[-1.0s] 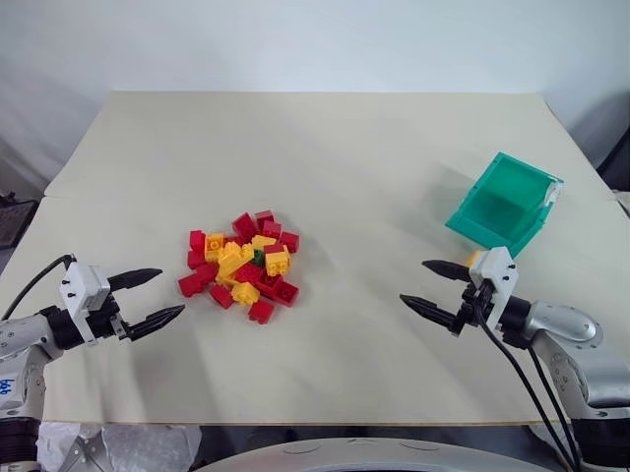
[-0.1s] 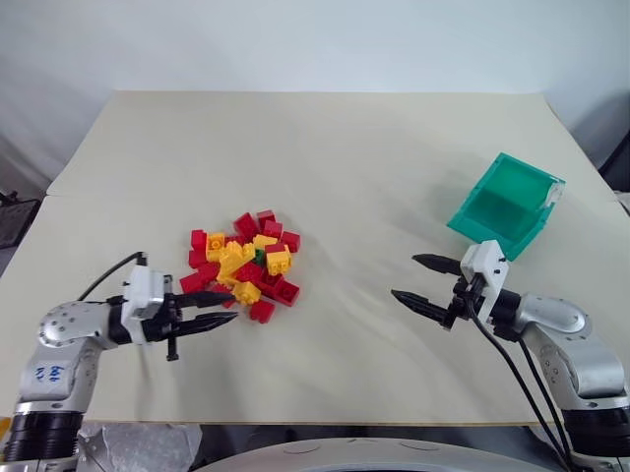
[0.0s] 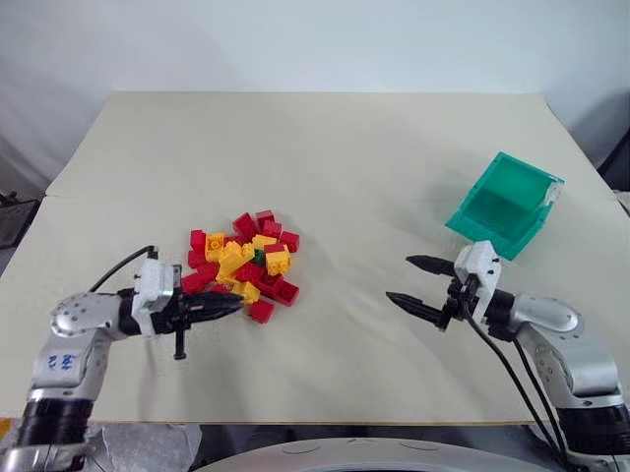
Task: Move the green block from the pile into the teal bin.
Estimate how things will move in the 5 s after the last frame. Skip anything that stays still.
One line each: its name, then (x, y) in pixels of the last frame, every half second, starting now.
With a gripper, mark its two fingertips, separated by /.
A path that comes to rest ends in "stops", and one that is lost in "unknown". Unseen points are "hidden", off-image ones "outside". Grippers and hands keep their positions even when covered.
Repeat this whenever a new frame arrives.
green block: (257, 258) (266, 226) (262, 227) (265, 225) (265, 225) (293, 207) (322, 188) (359, 212) (414, 268) (429, 285) (432, 282)
large yellow block: (234, 258) (218, 216) (168, 209) (174, 206) hidden hidden hidden (177, 206) (181, 206) hidden (183, 206)
small red block: (249, 274) (251, 235) (251, 237) (254, 235) (254, 235) (281, 220) (308, 205) (341, 230) (372, 287) (367, 284) (367, 283)
small yellow block: (263, 245) (277, 216) (275, 218) (279, 216) (279, 216) (282, 215) stops
left gripper: (243, 298)/(242, 306) (245, 239)/(246, 243) (209, 221)/(210, 225) (206, 210)/(228, 245) (256, 212)/(268, 247) (289, 197)/(300, 225) (323, 181)/(331, 203) (356, 204)/(362, 227) (361, 233)/(363, 272) (291, 209)/(297, 252) (255, 223)/(259, 269)
right gripper: (405, 258)/(385, 292) (379, 247)/(361, 283) (380, 248)/(361, 282) (379, 238)/(360, 273) (380, 245)/(358, 278) (402, 244)/(376, 275) (423, 244)/(393, 272) (449, 243)/(414, 268) (467, 243)/(431, 270) (488, 255)/(454, 287) (494, 261)/(463, 291)

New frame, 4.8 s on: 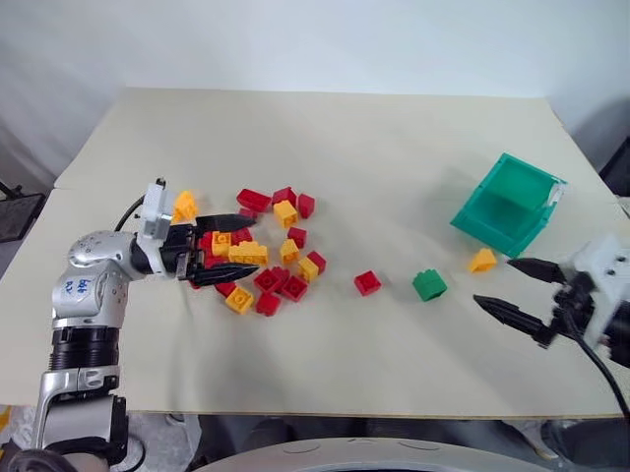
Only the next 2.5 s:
green block: (429, 285) (436, 277) (442, 269) (486, 213) (492, 196) (479, 206)
large yellow block: (183, 206) (182, 206) (181, 206) (172, 208) stops
left gripper: (256, 221)/(260, 266) (252, 226)/(256, 273) (249, 230)/(253, 279) (257, 212)/(266, 257) (249, 201)/(264, 242) (216, 214)/(235, 252)
right gripper: (507, 262)/(472, 296) (475, 261)/(448, 283) (443, 261)/(424, 269) (482, 202)/(464, 215) (486, 180)/(459, 201) (454, 213)/(424, 250)

